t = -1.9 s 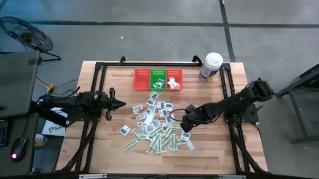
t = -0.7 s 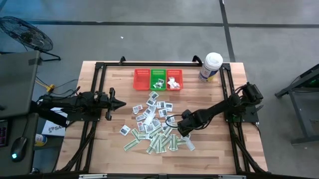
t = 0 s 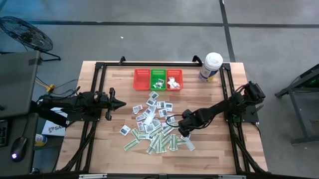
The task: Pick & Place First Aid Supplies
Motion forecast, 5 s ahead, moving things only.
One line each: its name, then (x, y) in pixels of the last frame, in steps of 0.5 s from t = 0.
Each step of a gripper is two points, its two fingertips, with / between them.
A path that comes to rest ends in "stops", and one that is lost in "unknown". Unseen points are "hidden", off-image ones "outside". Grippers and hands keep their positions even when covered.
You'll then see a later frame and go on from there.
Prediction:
robot's right gripper: (189, 126)/(189, 125) (186, 123)/(187, 123) (180, 103)/(180, 103) (176, 80)/(176, 80) (174, 77)/(174, 77) (173, 79)/(175, 79) (172, 79)/(177, 78) (176, 89)/(182, 85) (183, 110)/(188, 106) (183, 121)/(189, 118) (175, 128)/(182, 126)

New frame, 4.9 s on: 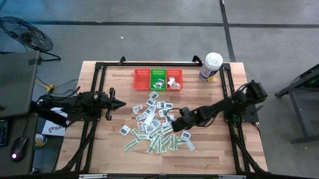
robot's right gripper: (176, 127)/(183, 125) (176, 127)/(183, 125) (177, 128)/(184, 127) (179, 130)/(184, 129) (183, 127)/(184, 127) (182, 114)/(182, 114) (180, 85)/(180, 85) (179, 82)/(179, 82) (175, 82)/(176, 81) (175, 83)/(176, 80) (174, 82)/(177, 76)

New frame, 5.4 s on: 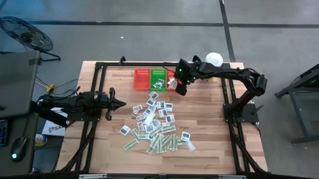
robot's right gripper: (177, 87)/(179, 81) (178, 97)/(181, 91) (179, 106)/(183, 100) (177, 121)/(182, 116) (170, 130)/(176, 128) (166, 131)/(173, 128) (175, 132)/(181, 128) (176, 132)/(180, 130) (176, 129)/(176, 129) (174, 122)/(174, 122) (169, 105)/(169, 105)

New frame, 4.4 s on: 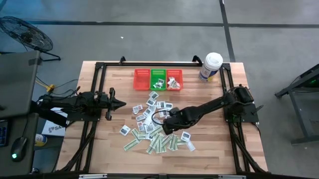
robot's right gripper: (175, 125)/(175, 125) (170, 108)/(170, 108) (170, 88)/(170, 88) (176, 77)/(176, 77) (177, 78)/(178, 76) (176, 79)/(177, 73) (173, 86)/(175, 80) (171, 100)/(175, 96) (172, 115)/(177, 111) (171, 124)/(177, 121) (167, 126)/(173, 123)

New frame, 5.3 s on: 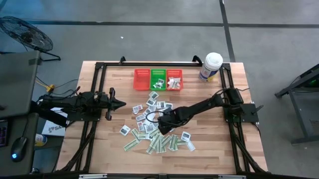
robot's right gripper: (167, 126)/(173, 123) (167, 128)/(172, 125) (171, 128)/(173, 126) (171, 127)/(171, 126) (169, 123)/(169, 123) (167, 113)/(167, 113) (162, 90)/(162, 90) (163, 82)/(163, 82) (160, 81)/(161, 81) (158, 80)/(162, 80) (156, 80)/(162, 79)

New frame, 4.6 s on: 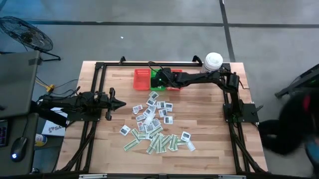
small square wipe packet: (168, 107) (168, 107) (168, 107) (168, 107) hidden hidden (168, 107) (168, 105) (170, 96) (171, 88) (172, 85)
robot's right gripper: (157, 81)/(162, 80) (156, 81)/(162, 80) (156, 97)/(161, 94) (165, 111)/(169, 108) (170, 109)/(171, 104) (169, 110)/(169, 104) (171, 112)/(171, 108) (172, 110)/(172, 110) (177, 101)/(177, 101) (173, 93)/(173, 93) (172, 85)/(172, 85)

